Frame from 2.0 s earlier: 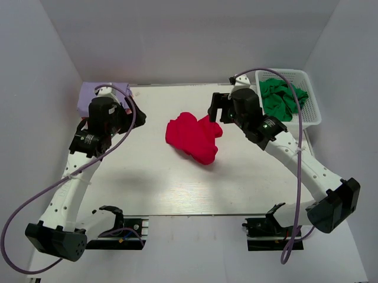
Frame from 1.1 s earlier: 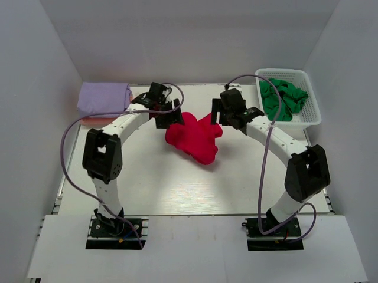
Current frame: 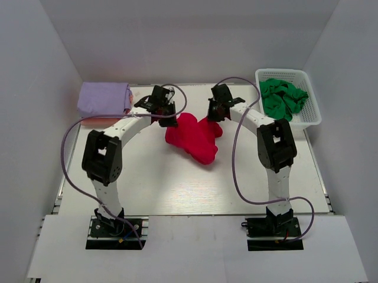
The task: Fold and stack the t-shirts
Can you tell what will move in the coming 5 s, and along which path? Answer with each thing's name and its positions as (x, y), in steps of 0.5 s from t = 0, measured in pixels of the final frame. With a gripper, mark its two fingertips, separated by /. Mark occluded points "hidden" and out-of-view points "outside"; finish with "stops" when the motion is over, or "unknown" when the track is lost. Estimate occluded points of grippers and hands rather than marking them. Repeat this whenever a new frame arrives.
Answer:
red t-shirt: (194, 137) (194, 122) (189, 113) (198, 123) (196, 146) (198, 154) (197, 151) stops
robot's left gripper: (177, 125)/(177, 125) (151, 99)/(151, 99) (92, 84)/(92, 84) (33, 109)/(33, 109) (88, 104)/(88, 104) (123, 129)/(123, 129) (117, 135)/(128, 127) (108, 148)/(121, 134) (106, 149)/(113, 137) (113, 142)/(113, 142) (114, 145)/(114, 145)
robot's right gripper: (208, 120)/(208, 120) (231, 89)/(231, 89) (285, 67)/(285, 67) (345, 71)/(345, 71) (302, 85)/(302, 85) (255, 105)/(255, 105) (235, 87)/(242, 87) (219, 106)/(237, 105) (216, 164)/(233, 164) (210, 179)/(226, 180) (216, 190)/(222, 189)

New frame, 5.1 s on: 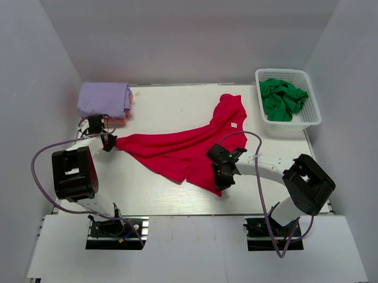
red t-shirt: (197, 150) (175, 142) (187, 107) (192, 122) (192, 155) (190, 160) (192, 148) (192, 149) (193, 153) (193, 156) (193, 156)
robot's left gripper: (113, 144)/(113, 144) (105, 121)/(105, 121) (67, 71)/(67, 71) (10, 69)/(10, 69) (47, 78)/(47, 78) (106, 113)/(106, 113) (125, 104)/(125, 104) (121, 106)/(121, 106) (118, 130)/(118, 130) (108, 142)/(121, 128) (127, 140)/(139, 127)
robot's right gripper: (218, 189)/(219, 189) (225, 130)/(225, 130) (304, 61)/(304, 61) outside (343, 52)/(343, 52) (256, 85)/(256, 85) (246, 83)/(246, 83) (249, 99)/(249, 99) (252, 132)/(252, 132) (244, 135)/(262, 138) (225, 141)/(240, 144)

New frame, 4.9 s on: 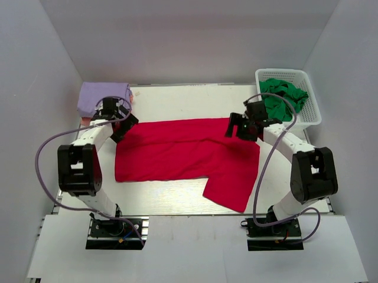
red t-shirt: (193, 156) (192, 155) (192, 155) (192, 155) (192, 155) (192, 155) (192, 155) (189, 152) (187, 144) (188, 138) (187, 136)
robot's left gripper: (124, 137)/(136, 124) (125, 145)/(137, 132) (110, 144)/(123, 129) (110, 186)/(121, 171) (116, 178)/(116, 178) (115, 178)/(115, 178) (116, 177)/(116, 177) (115, 170)/(115, 170) (116, 153)/(116, 153) (115, 143)/(115, 143) (115, 138)/(119, 133)
robot's right gripper: (226, 135)/(242, 138) (222, 147)/(236, 152) (228, 140)/(244, 143) (235, 171)/(252, 175) (236, 182)/(253, 188) (232, 199)/(249, 204) (236, 205)/(243, 206) (230, 172)/(230, 172) (240, 134)/(240, 134) (247, 114)/(247, 114) (246, 112)/(246, 112)

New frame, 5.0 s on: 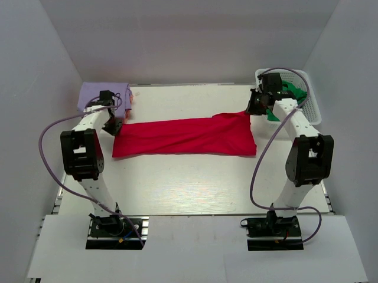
red t-shirt: (187, 136) (186, 137) (186, 137) (180, 150) (185, 158) (188, 157) (189, 157) (190, 152) (194, 137) stops
robot's left gripper: (117, 135)/(117, 135) (112, 134)/(123, 119) (136, 141)/(150, 131) (145, 175)/(163, 167) (187, 200)/(206, 201) (190, 184)/(208, 188) (138, 179)/(159, 177) (140, 168)/(159, 160) (153, 169)/(173, 164) (168, 184)/(186, 183) (180, 191)/(188, 192)
robot's right gripper: (246, 113)/(246, 113) (234, 109)/(250, 111) (226, 141)/(241, 145) (217, 115)/(231, 118) (197, 100)/(208, 102) (199, 96)/(211, 98) (188, 127)/(204, 124) (189, 145)/(205, 144) (190, 128)/(205, 127) (207, 147)/(223, 146) (217, 180)/(231, 182)

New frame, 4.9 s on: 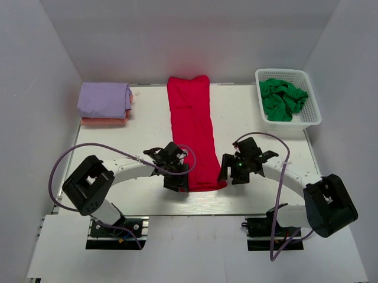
red t-shirt: (195, 134) (195, 134) (195, 139) (195, 137) (194, 124) (193, 120) stops
robot's left gripper: (179, 191)/(189, 191) (185, 193)/(185, 193) (185, 194)/(185, 194) (184, 182)/(184, 182) (180, 144)/(180, 144) (176, 127)/(176, 127) (174, 125)/(181, 122) (160, 112)/(175, 105) (152, 145)/(169, 138) (145, 154)/(162, 147) (146, 152)/(163, 146)
robot's right gripper: (218, 180)/(232, 182) (221, 184)/(221, 184) (221, 193)/(221, 193) (218, 181)/(218, 181) (216, 138)/(216, 138) (211, 119)/(211, 119) (209, 116)/(212, 117) (210, 109)/(224, 112) (204, 122)/(217, 124) (203, 125)/(203, 125) (202, 122)/(202, 122)

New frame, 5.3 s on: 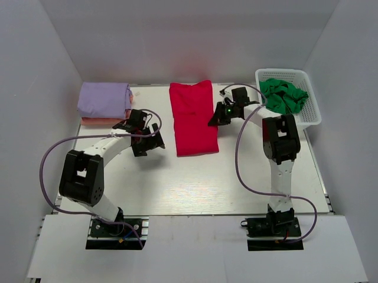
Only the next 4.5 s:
robot's left gripper: (147, 154)/(164, 147) (151, 152)/(168, 145) (153, 153)/(169, 147) (153, 153)/(169, 147) (156, 154)/(171, 148) (159, 151)/(174, 145) (167, 150)/(183, 146) (170, 152)/(186, 148) (175, 153)/(191, 150) (169, 160)/(185, 157)
robot's right gripper: (208, 125)/(208, 125) (204, 122)/(214, 123) (210, 121)/(223, 122) (207, 127)/(207, 127) (207, 123)/(207, 123) (209, 127)/(211, 127) (209, 118)/(222, 121) (206, 114)/(218, 115) (207, 120)/(215, 123) (204, 135)/(213, 137)

